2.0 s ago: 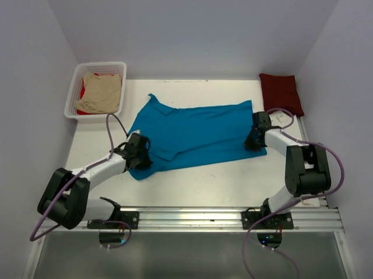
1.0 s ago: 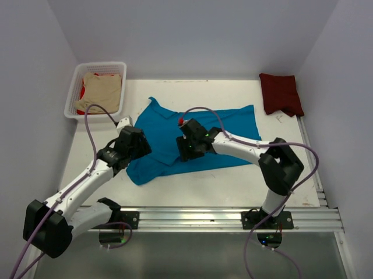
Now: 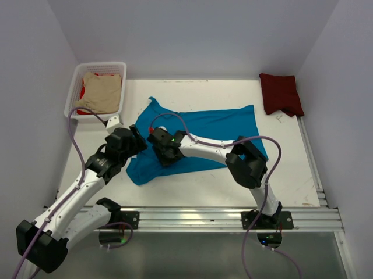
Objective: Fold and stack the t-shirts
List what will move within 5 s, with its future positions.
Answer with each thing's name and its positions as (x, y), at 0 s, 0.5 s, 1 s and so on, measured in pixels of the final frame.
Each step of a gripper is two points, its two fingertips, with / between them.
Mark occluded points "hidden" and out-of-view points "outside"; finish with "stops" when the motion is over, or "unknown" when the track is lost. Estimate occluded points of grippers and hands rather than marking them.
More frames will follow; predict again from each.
robot's left gripper: (129, 146)/(144, 139) (127, 146)/(142, 140) (127, 147)/(142, 141) (127, 148)/(142, 142) (127, 149)/(142, 142) (128, 150)/(143, 143) (129, 148)/(147, 141) (141, 102)/(151, 96) (146, 102)/(155, 97) (147, 101)/(153, 98) (149, 102)/(150, 101)
robot's right gripper: (165, 165)/(170, 162) (167, 165)/(170, 163) (169, 163)/(169, 163) (166, 155)/(166, 155) (170, 145)/(170, 145) (173, 144)/(173, 144) (175, 145)/(192, 138) (196, 126)/(218, 123) (211, 137)/(233, 135) (216, 138)/(236, 136) (218, 137)/(237, 136)

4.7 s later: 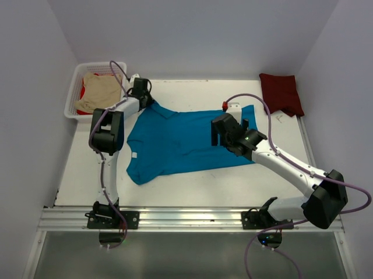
robot's left gripper: (148, 103)/(151, 101) (150, 100)/(150, 100) (146, 99)/(146, 99) (145, 102)/(145, 102) (145, 106)/(145, 106) (146, 106)/(146, 106) (146, 106)/(146, 106) (146, 108)/(146, 108) (146, 108)/(146, 108) (144, 104)/(144, 104) (139, 115)/(139, 115)
robot's right gripper: (217, 137)/(237, 136) (221, 136)/(237, 136) (243, 115)/(253, 119) (253, 105)/(260, 109) (249, 106)/(256, 110) (249, 99)/(255, 103) (246, 101)/(251, 104) (248, 104)/(253, 106) (250, 106)/(250, 106) (255, 103)/(255, 103) (256, 116)/(256, 116)

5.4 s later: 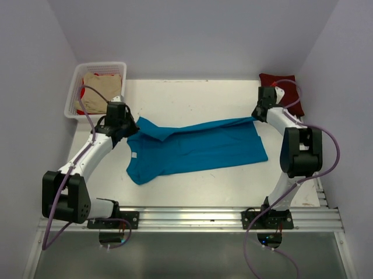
robot's left gripper: (138, 128)/(138, 128) (136, 132)/(136, 132) (136, 147)/(136, 147) (136, 147)/(136, 147) (128, 156)/(144, 148) (141, 136)/(142, 136) (147, 138)/(147, 138) (147, 147)/(147, 147) stops
robot's right gripper: (259, 117)/(259, 117) (260, 126)/(260, 126) (261, 129)/(261, 129) (261, 132)/(261, 132) (254, 128)/(269, 137) (222, 126)/(222, 126) (182, 142)/(182, 142) (171, 157)/(171, 157) (168, 161)/(168, 161) (166, 158)/(166, 158) (162, 160)/(167, 158)

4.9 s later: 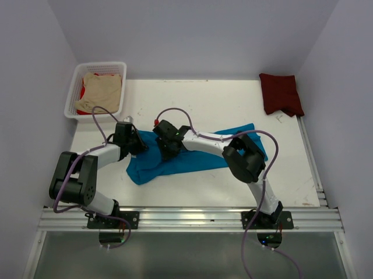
teal t-shirt: (193, 152) (193, 152) (193, 152) (193, 152) (192, 152) (192, 152) (192, 150) (192, 139) (189, 144) stops
robot's left gripper: (148, 147)/(148, 147) (148, 147)/(148, 147) (148, 147)/(148, 147) (148, 147)/(148, 147) (147, 145)/(147, 145) (145, 144)/(145, 144) (147, 144)/(147, 144) (160, 113)/(160, 113) (175, 100)/(175, 100) (182, 98)/(182, 98) (182, 96)/(182, 96)
robot's right gripper: (163, 159)/(166, 158) (163, 160)/(167, 159) (167, 159)/(167, 159) (167, 159)/(177, 155) (210, 135)/(212, 135) (234, 130)/(234, 130) (234, 136)/(234, 136) (225, 152)/(225, 152) (209, 174)/(209, 174) (201, 183)/(201, 183) (188, 192)/(188, 192)

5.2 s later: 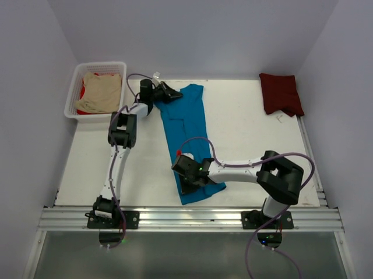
robot's left gripper: (183, 95)/(183, 95) (176, 59)/(176, 59) (175, 111)/(175, 111) (178, 108)/(178, 108) (183, 101)/(183, 101) (185, 102)/(185, 102) (174, 93)/(186, 93) (160, 149)/(171, 148) (167, 174)/(178, 173) (167, 187)/(176, 185) (172, 193)/(179, 192)
robot's right gripper: (182, 193)/(182, 193) (178, 188)/(178, 188) (195, 164)/(195, 164) (204, 172)/(204, 172) (203, 185)/(203, 185) (200, 189)/(200, 189) (192, 175)/(207, 173) (225, 169)/(235, 171) (219, 185)/(227, 187) (212, 182)/(215, 183) (218, 187)/(223, 189)

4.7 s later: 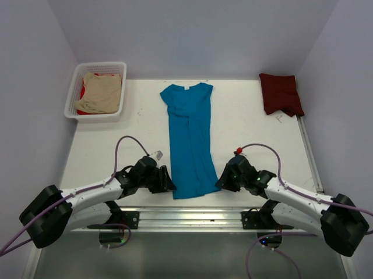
teal t-shirt: (191, 139) (190, 140) (190, 142) (189, 142) (187, 132) (186, 127) (184, 123) (186, 118) stops
robot's left gripper: (169, 190)/(176, 188) (175, 194)/(177, 194) (174, 198)/(174, 198) (176, 187)/(176, 187) (162, 164)/(162, 164) (167, 143)/(167, 143) (161, 127)/(161, 127) (153, 106)/(172, 104) (157, 134)/(175, 133) (163, 142)/(179, 142) (161, 147)/(177, 146)
robot's right gripper: (216, 185)/(220, 186) (217, 187)/(219, 187) (218, 189)/(218, 189) (214, 189)/(214, 189) (208, 163)/(208, 163) (205, 148)/(205, 148) (202, 129)/(202, 129) (201, 110)/(219, 111) (206, 130)/(224, 131) (203, 136)/(207, 137) (197, 145)/(208, 148)

